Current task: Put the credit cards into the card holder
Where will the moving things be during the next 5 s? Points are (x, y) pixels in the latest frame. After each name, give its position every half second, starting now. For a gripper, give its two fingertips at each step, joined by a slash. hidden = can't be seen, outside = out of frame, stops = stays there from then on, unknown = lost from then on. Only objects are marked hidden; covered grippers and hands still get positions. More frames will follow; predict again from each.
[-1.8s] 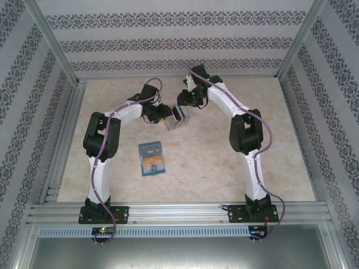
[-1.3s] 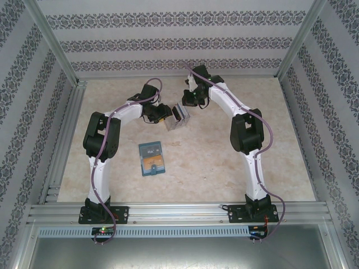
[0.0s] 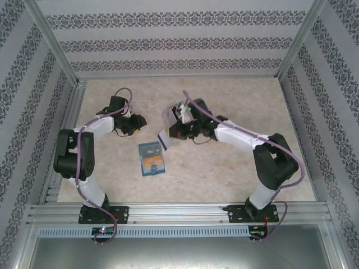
teal card holder wallet: (152, 159) (158, 164) (163, 170) (168, 171) (169, 170) (169, 169) (169, 168) stops
white credit card with black stripe: (166, 139) (168, 151) (170, 164) (175, 173) (174, 171) (171, 168) (169, 166) (169, 166) (171, 165) (168, 165) (167, 165)
robot's left gripper: (140, 129)/(146, 125) (140, 147)/(145, 144) (145, 171)/(148, 168) (151, 176)/(152, 175) stops
robot's right gripper: (168, 134)/(169, 134) (164, 150)/(164, 150) (172, 157)/(172, 157) (178, 169)/(178, 169) (178, 169)/(178, 169) (173, 163)/(173, 163) (173, 163)/(173, 163) (175, 160)/(175, 160) (175, 162)/(175, 162) (170, 164)/(171, 164) (171, 160)/(176, 160)

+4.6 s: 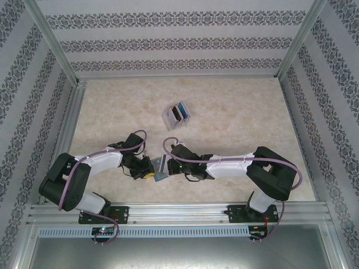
robot's left gripper: (153, 175)/(154, 174) (149, 172)/(153, 170) (150, 161)/(154, 159) (154, 164)/(156, 163) (155, 161)/(156, 160) (155, 159)/(156, 158) (154, 157)/(155, 157) stops
robot's right gripper: (170, 165)/(170, 165) (170, 157)/(175, 157) (165, 162)/(169, 161) (162, 168)/(167, 167) (168, 167)/(172, 167) (166, 168)/(171, 167) (168, 161)/(173, 159) (164, 160)/(170, 159) (167, 160)/(173, 157) (167, 162)/(171, 159) (164, 163)/(168, 160)

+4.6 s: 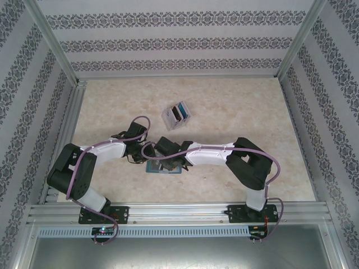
robot's left gripper: (153, 157)/(154, 156) (153, 157)/(154, 156) (152, 156)/(154, 156) (152, 156)/(154, 155) (153, 155)/(155, 154) (153, 155)/(156, 153) (149, 152)/(153, 150) (141, 150)/(146, 147) (146, 155)/(150, 152) stops
robot's right gripper: (167, 163)/(171, 159) (164, 164)/(168, 160) (162, 165)/(166, 162) (164, 166)/(167, 163) (165, 165)/(168, 162) (166, 166)/(169, 162) (159, 151)/(163, 148) (163, 162)/(168, 162) (158, 163)/(164, 163) (157, 163)/(163, 162) (160, 165)/(165, 163)

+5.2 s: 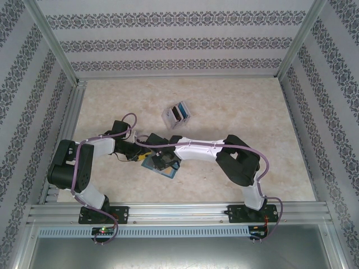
robot's left gripper: (147, 156)/(152, 153) (148, 155)/(152, 152) (148, 155)/(152, 152) (148, 155)/(152, 152) (148, 156)/(152, 152) (148, 155)/(152, 152) (148, 155)/(152, 152) (144, 153)/(150, 149) (146, 161)/(149, 159) (155, 165)/(157, 163) (158, 165)/(158, 165)
robot's right gripper: (160, 165)/(164, 164) (160, 167)/(163, 164) (164, 167)/(167, 165) (160, 166)/(163, 164) (160, 165)/(163, 162) (162, 158)/(165, 156) (158, 165)/(161, 163) (160, 155)/(166, 153) (160, 164)/(167, 163) (161, 166)/(168, 166) (162, 165)/(167, 166)

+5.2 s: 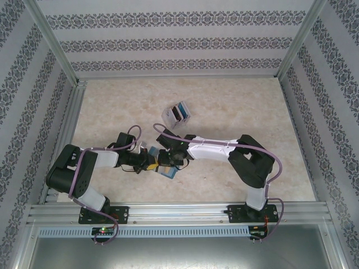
white credit card with black stripe: (164, 164) (166, 165) (168, 166) (169, 166) (167, 162) (164, 158) (162, 157) (163, 160) (163, 162) (161, 160) (161, 160)
robot's left gripper: (158, 165)/(158, 165) (148, 156)/(152, 153) (149, 158)/(153, 155) stops
robot's right gripper: (164, 164)/(164, 164) (169, 165)/(169, 165) (169, 167)/(170, 167) (171, 167)/(172, 167) (168, 165)/(168, 165) (169, 160)/(169, 160) (163, 158)/(163, 158) (167, 162)/(167, 162) (165, 163)/(165, 163) (160, 161)/(162, 161) (167, 161)/(175, 163)

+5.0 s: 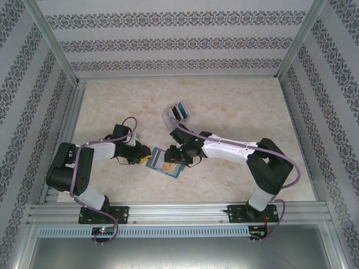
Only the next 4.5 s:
teal card holder wallet: (165, 163) (164, 164) (166, 159) (167, 154) (168, 151) stops
white credit card with black stripe: (161, 160) (159, 163) (160, 158) (161, 153) (162, 151) stops
robot's left gripper: (149, 158)/(152, 156) (145, 168)/(148, 165) (149, 157)/(152, 155) (153, 145)/(156, 142) (160, 142)/(164, 140) (163, 147)/(165, 146) (165, 146)/(166, 146) stops
robot's right gripper: (167, 161)/(175, 163) (173, 166)/(181, 167) (173, 148)/(179, 149) (175, 144)/(181, 146) (174, 149)/(181, 150) (173, 149)/(179, 150) (170, 148)/(177, 150) (172, 146)/(179, 147) (176, 146)/(183, 147) (171, 152)/(177, 154)

